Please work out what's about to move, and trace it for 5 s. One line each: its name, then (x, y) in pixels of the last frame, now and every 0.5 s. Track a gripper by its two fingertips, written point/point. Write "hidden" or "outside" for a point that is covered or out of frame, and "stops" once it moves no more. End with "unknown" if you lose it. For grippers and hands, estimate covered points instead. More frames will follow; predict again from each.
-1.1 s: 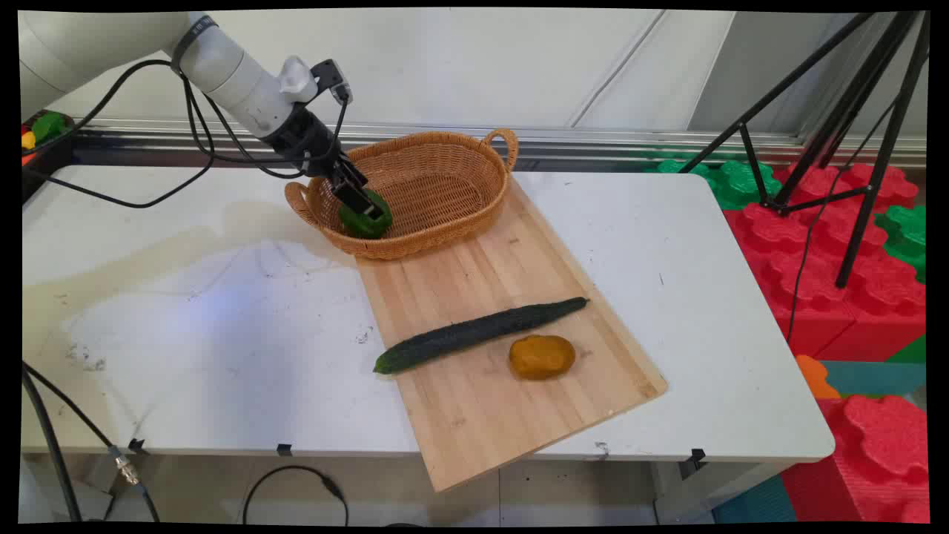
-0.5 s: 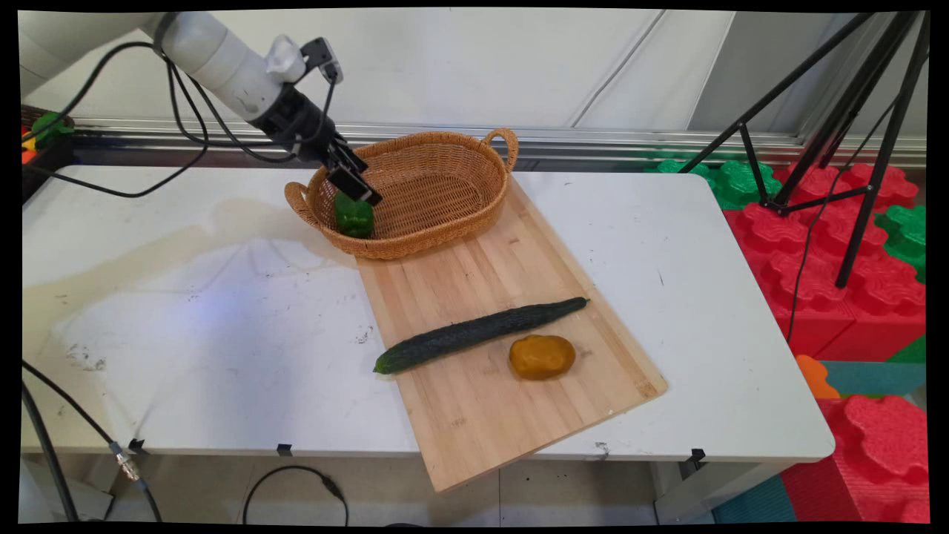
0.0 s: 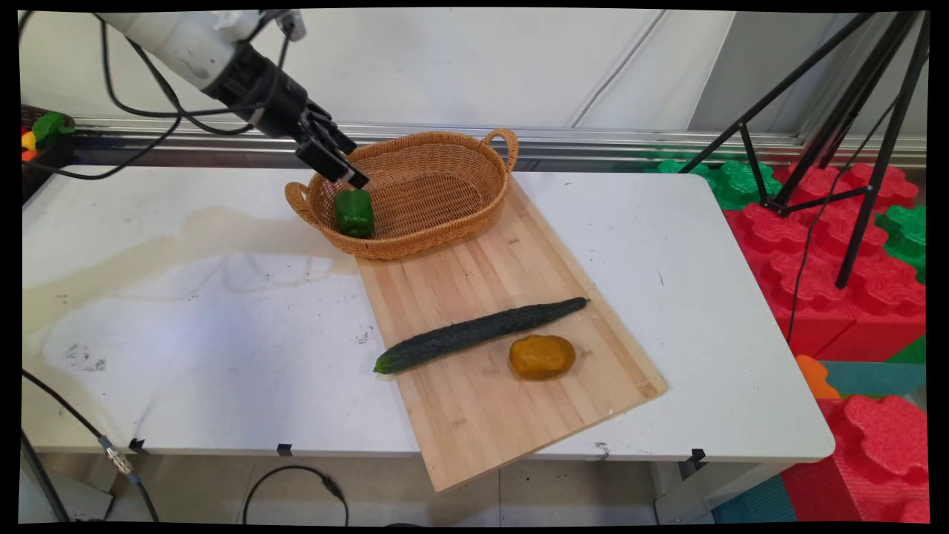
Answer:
long dark green cucumber: (474, 331) (474, 331) (474, 331) (474, 331) (474, 331) (474, 331) (474, 331) (470, 322) (466, 313) (460, 300) (438, 241)
black robot gripper: (365, 182)/(354, 147) (367, 208)/(361, 166) (386, 254)/(381, 207) (410, 305)/(402, 257) (418, 347)/(415, 297) (437, 362)/(426, 312) (447, 358)/(439, 323) (442, 348)/(435, 317) (436, 338)/(430, 309) (428, 324)/(422, 297) (403, 268)/(397, 242)

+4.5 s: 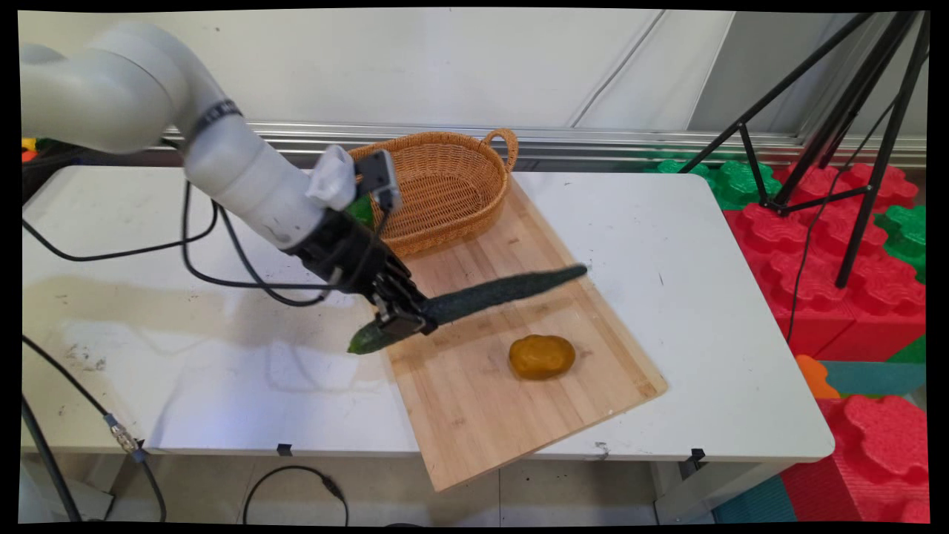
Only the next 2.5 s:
long dark green cucumber: (461, 304) (439, 245) (418, 187) (398, 133) (408, 141) (417, 148)
black robot gripper: (430, 328)/(424, 301) (405, 272)/(399, 246) (379, 216)/(374, 191) (357, 164)/(351, 140) (372, 169)/(366, 147) (385, 174)/(380, 153)

